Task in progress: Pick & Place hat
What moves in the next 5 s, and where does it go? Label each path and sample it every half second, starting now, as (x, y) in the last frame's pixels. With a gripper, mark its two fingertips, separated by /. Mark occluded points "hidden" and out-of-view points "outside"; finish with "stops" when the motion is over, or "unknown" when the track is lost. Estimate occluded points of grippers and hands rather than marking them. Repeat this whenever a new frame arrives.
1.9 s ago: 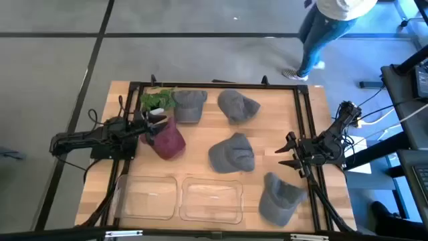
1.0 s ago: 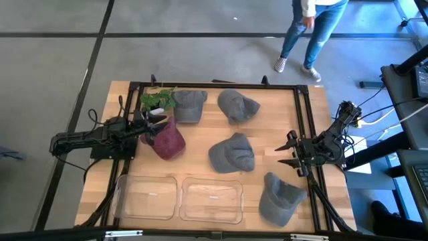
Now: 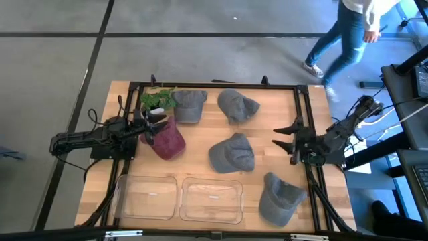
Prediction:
gray baseball cap: (280, 199) (280, 199) (280, 199) (280, 199) (280, 200) (279, 200) (278, 200) (273, 193) (259, 174) (234, 172) (218, 191)
robot's right gripper: (270, 142)/(271, 132) (271, 179)/(274, 172) (283, 183)/(289, 178) (285, 189)/(291, 182) (281, 190)/(287, 184) (282, 189)/(285, 187) (284, 184)/(285, 182) (277, 178)/(278, 177) (273, 162)/(274, 160) (253, 161)/(253, 158) (230, 187)/(231, 185)

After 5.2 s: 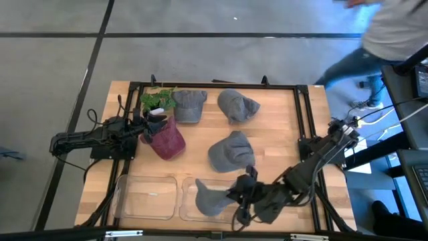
gray baseball cap: (231, 153) (231, 153) (231, 153) (231, 153) (231, 153) (231, 153) (231, 153) (231, 153) (227, 153) (223, 152) (219, 151)
robot's right gripper: (225, 195)/(225, 193) (217, 196)/(218, 192) (213, 192)/(216, 185) (219, 178)/(225, 168) (246, 165)/(254, 158) (251, 159)/(258, 156) (250, 156)/(256, 157) (249, 155)/(254, 157) (243, 158)/(249, 160) (241, 154)/(243, 155) (242, 151)/(242, 151)

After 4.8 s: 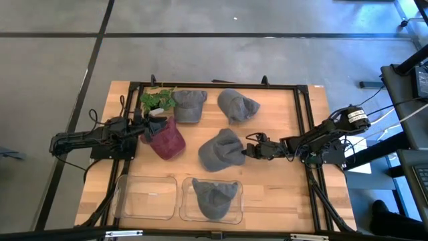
gray baseball cap: (221, 151) (217, 149) (228, 128) (227, 131) (217, 168) (214, 182) (213, 189) (216, 195) stops
robot's right gripper: (243, 152)/(243, 152) (235, 146)/(235, 146) (228, 124)/(228, 124) (230, 113)/(230, 113) (214, 169)/(214, 169) (212, 192)/(212, 192) (221, 177)/(221, 177) (227, 195)/(227, 195) (227, 202)/(227, 199) (235, 196)/(236, 184) (240, 166)/(243, 155)

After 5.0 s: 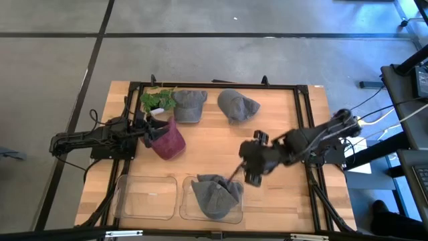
gray baseball cap: (237, 106) (237, 106) (237, 106) (237, 106) (237, 105) (235, 103) (235, 105) (236, 106) (231, 146) (219, 193) (221, 200)
robot's right gripper: (240, 166)/(243, 155) (249, 127)/(256, 123) (249, 121)/(257, 120) (242, 119)/(249, 122) (238, 115)/(244, 120) (241, 114)/(242, 116) (233, 106)/(233, 106) (229, 106)/(229, 105) (233, 141)/(232, 140) (228, 198)/(228, 197) (223, 213)/(223, 212)

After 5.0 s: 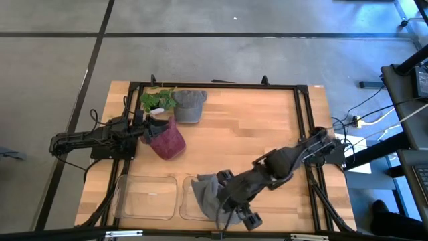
gray baseball cap: (221, 200) (220, 201) (218, 201) (214, 200) (213, 199) stops
robot's left gripper: (169, 122)/(169, 127) (168, 122)/(169, 127) (168, 121)/(169, 126) (169, 122)/(169, 127) (169, 123)/(169, 128) (169, 123)/(169, 128) (169, 123)/(169, 128) (169, 123)/(169, 128) (170, 118)/(173, 126) (183, 116)/(186, 126) (187, 117)/(189, 126)
robot's right gripper: (223, 213)/(223, 212) (227, 207)/(226, 207) (230, 211)/(229, 211) (220, 201)/(219, 200) (215, 188)/(211, 179) (217, 193)/(213, 182) (222, 179)/(218, 168) (217, 151)/(216, 140) (224, 132)/(226, 124) (225, 124)/(229, 117) (226, 121)/(229, 114)

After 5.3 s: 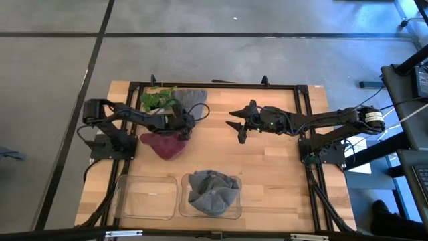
gray baseball cap: (189, 104) (191, 104) (204, 106) (217, 101) (217, 118) (215, 115) (213, 117) (211, 123) (211, 126) (211, 122) (210, 117)
robot's left gripper: (188, 114)/(190, 122) (188, 114)/(189, 117) (200, 107)/(200, 107) (195, 107)/(195, 107) (192, 121)/(192, 121) (192, 121)/(192, 121) (191, 125)/(191, 125) (188, 136)/(188, 136) (188, 138)/(188, 138) (188, 137)/(188, 138) (165, 106)/(168, 115)
robot's right gripper: (226, 122)/(229, 114) (226, 122)/(230, 115) (230, 116)/(233, 111) (246, 105)/(247, 104) (243, 115)/(244, 116) (237, 112)/(237, 115) (235, 109)/(235, 112) (235, 114)/(235, 116) (235, 114)/(235, 116) (236, 111)/(236, 111) (240, 102)/(240, 101)

